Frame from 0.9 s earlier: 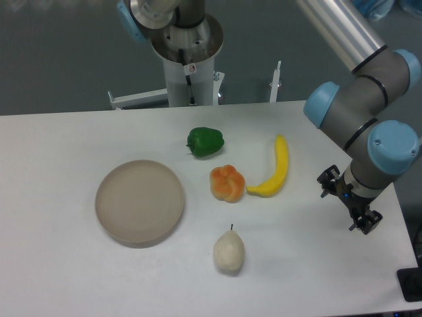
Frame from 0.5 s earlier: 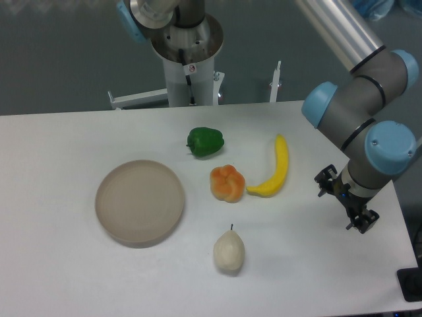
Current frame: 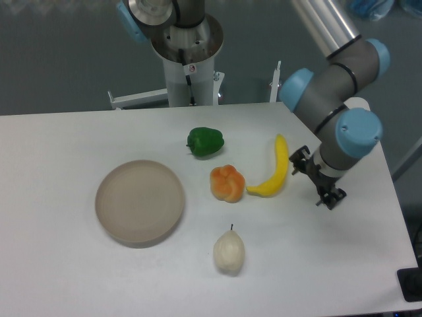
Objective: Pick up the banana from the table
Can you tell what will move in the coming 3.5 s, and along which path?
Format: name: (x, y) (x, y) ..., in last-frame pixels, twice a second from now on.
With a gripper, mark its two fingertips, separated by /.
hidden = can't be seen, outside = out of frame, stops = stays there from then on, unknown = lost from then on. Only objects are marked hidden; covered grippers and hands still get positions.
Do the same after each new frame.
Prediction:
yellow banana: (278, 172) (278, 172) (278, 172) (278, 172) (278, 172) (273, 171) (281, 171) (295, 171)
gripper: (317, 200)/(294, 173) (293, 181)/(273, 154) (291, 175)/(270, 150) (294, 180)/(268, 160) (285, 185)/(258, 168) (279, 187)/(264, 177) (277, 184)/(274, 182) (301, 186)/(297, 184)

